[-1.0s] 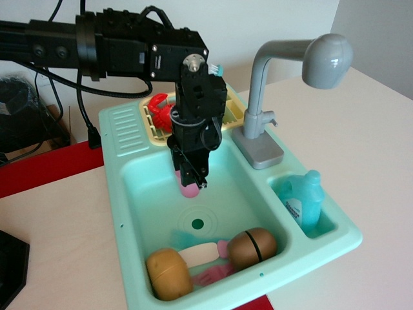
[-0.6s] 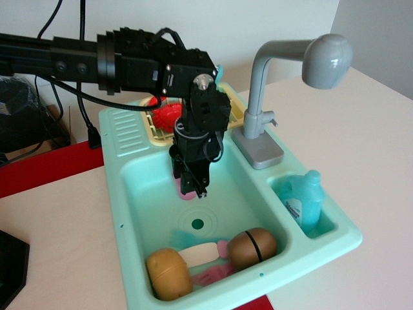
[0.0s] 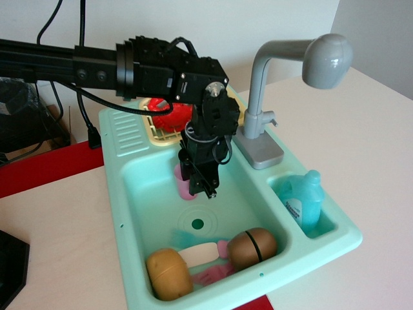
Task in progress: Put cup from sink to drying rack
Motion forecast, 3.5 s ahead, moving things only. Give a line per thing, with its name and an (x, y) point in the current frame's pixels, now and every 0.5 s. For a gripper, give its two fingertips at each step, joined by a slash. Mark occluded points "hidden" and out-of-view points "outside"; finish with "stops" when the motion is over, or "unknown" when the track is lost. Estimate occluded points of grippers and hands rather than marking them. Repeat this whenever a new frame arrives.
pink plastic cup: (186, 182) (185, 182) (184, 168) (179, 132) (165, 94) (169, 102) (174, 120) (173, 131)
black robot gripper: (193, 194)/(187, 180) (188, 196)/(185, 183) (186, 182)/(183, 170) (181, 144)/(179, 133) (168, 104)/(166, 94) (171, 112)/(169, 101) (177, 131)/(174, 120) (177, 139)/(174, 129)

